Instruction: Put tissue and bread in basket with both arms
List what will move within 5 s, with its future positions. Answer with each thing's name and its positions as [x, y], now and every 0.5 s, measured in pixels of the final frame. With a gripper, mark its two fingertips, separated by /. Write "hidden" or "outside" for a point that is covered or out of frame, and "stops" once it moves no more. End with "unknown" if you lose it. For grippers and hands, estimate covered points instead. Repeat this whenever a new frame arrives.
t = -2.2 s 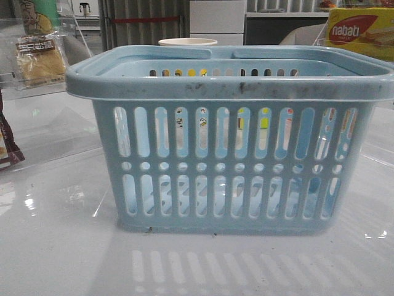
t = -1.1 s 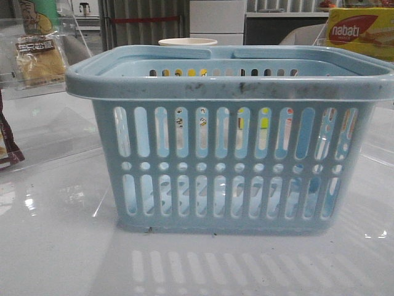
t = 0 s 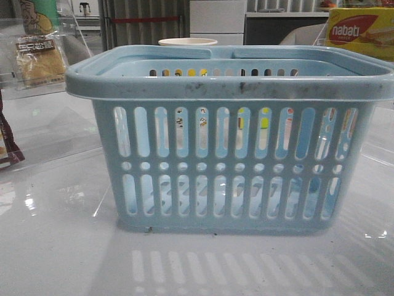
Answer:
black tissue pack: hidden hidden hidden hidden hidden hidden hidden [282, 106] [285, 165] [264, 196] [263, 197]

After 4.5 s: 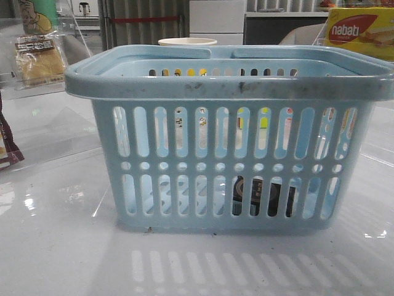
packaged bread: [40, 60] [40, 60] [41, 59] [42, 58] [44, 58] [47, 56] [37, 39] [58, 8] [149, 33] [196, 125] [191, 162]
left gripper: outside outside outside outside [48, 64]/[53, 41] [40, 62]/[52, 40] [31, 59]/[50, 39] outside outside [167, 23]/[155, 22] outside

